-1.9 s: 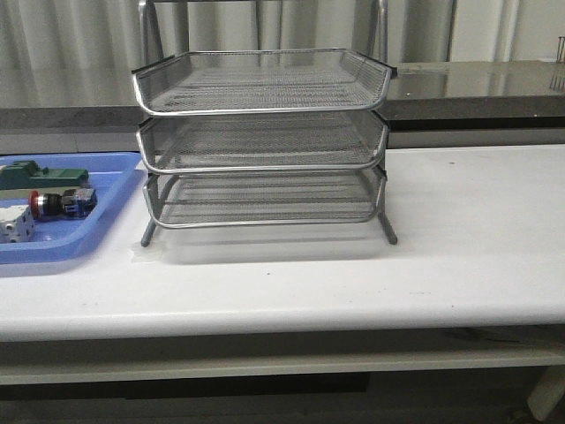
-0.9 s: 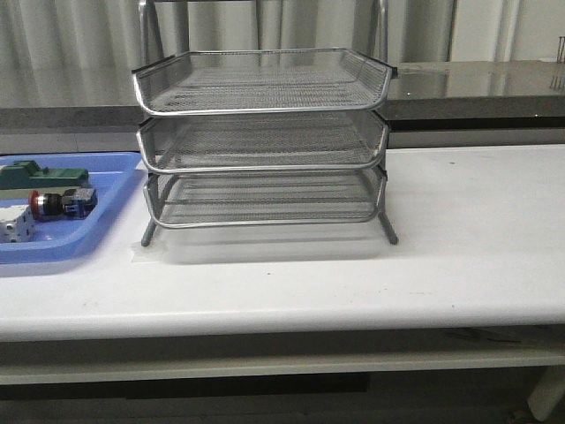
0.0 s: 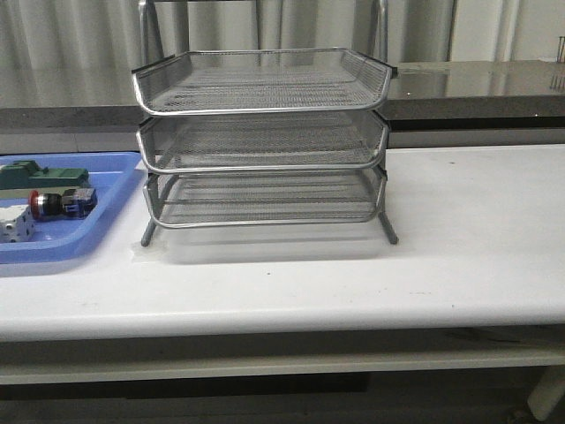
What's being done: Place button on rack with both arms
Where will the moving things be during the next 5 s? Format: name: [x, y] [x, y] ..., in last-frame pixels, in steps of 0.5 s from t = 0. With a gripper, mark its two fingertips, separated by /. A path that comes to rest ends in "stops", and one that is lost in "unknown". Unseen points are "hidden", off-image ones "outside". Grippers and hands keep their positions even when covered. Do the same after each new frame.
silver mesh tray: [262, 141] [262, 141] [262, 141] [262, 141] [262, 141] [262, 141] [262, 141] [262, 142] [261, 142] [259, 146] [257, 160]
robot's right gripper: outside outside outside outside [461, 100]/[497, 144] [385, 127]/[406, 166] [337, 144]/[357, 179] [336, 157]/[349, 181] [335, 155]/[343, 171] [334, 175]/[341, 191] [335, 208]/[341, 224]

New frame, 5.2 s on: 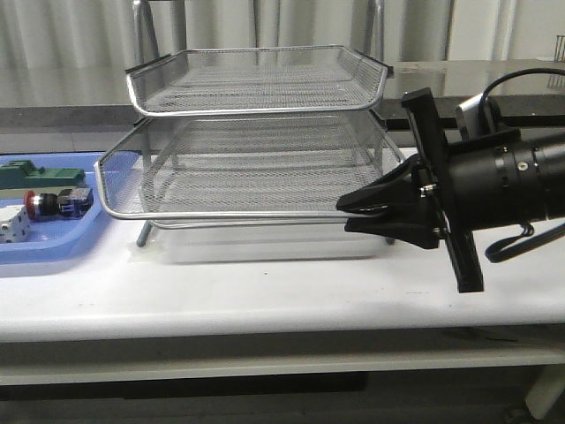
robot's right gripper: [339, 222]/[345, 239] [351, 235]/[358, 252] [340, 235]/[363, 282] [345, 179]/[368, 228] [384, 157]/[417, 208] [505, 153]/[552, 182] outside outside stops

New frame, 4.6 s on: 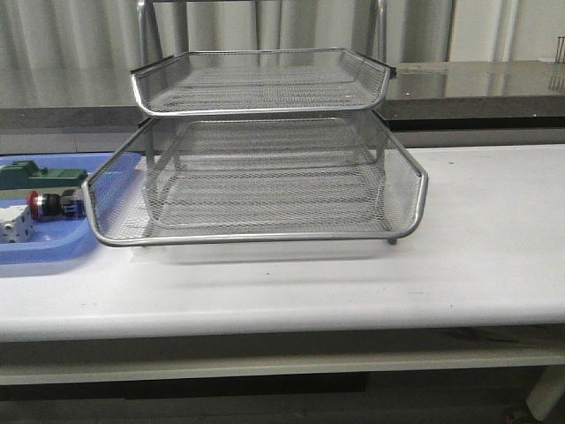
robot's left gripper: outside outside outside outside outside outside outside [3, 74]/[24, 95] [36, 134]/[51, 156] [54, 171]/[68, 192] [60, 184]/[73, 207]

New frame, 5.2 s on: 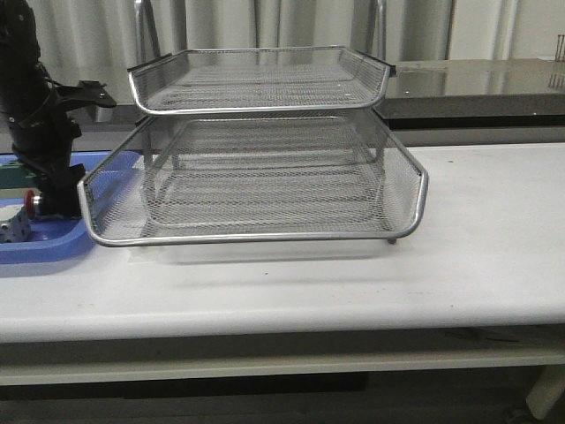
red push button switch: [63, 203] [60, 203] [57, 189] [55, 174] hidden hidden hidden hidden [223, 109] [234, 145] [245, 182]
robot's left gripper: [62, 188]/[75, 211] [64, 195]/[78, 218] [68, 201]/[77, 216] [62, 173]/[70, 185] [40, 70]/[53, 81] outside outside [232, 6]/[243, 16] [248, 118]/[257, 134] [250, 151]/[263, 178] [219, 98]/[241, 119]

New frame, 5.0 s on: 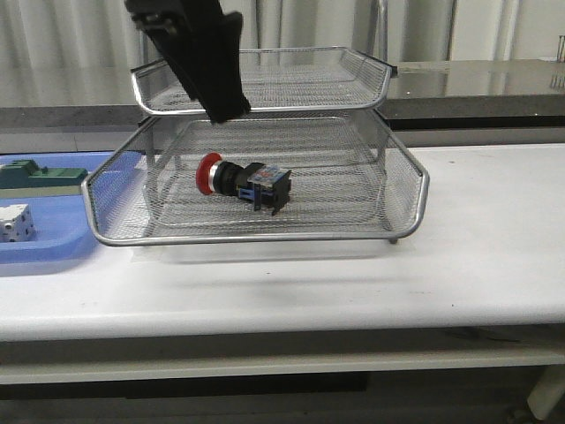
robot's left gripper: [219, 98]/[241, 119] outside outside outside outside stops
robot's right gripper: outside outside outside outside outside outside outside outside outside [431, 223]/[431, 223] [352, 299]/[352, 299]

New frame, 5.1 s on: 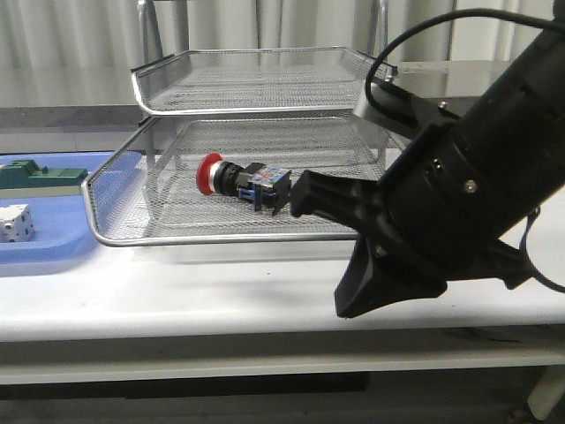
red push button switch: [245, 182] [249, 169] [250, 160] [252, 150] [253, 141] stops
silver mesh tray: [256, 177] [258, 165] [259, 158] [260, 150] [261, 143] stops
robot's right gripper: [345, 308]/[345, 308] [319, 254]/[319, 254] [283, 234]/[283, 234] [287, 204]/[287, 204] [297, 210]/[297, 210] [314, 198]/[314, 198] [397, 147]/[397, 147] outside outside outside outside

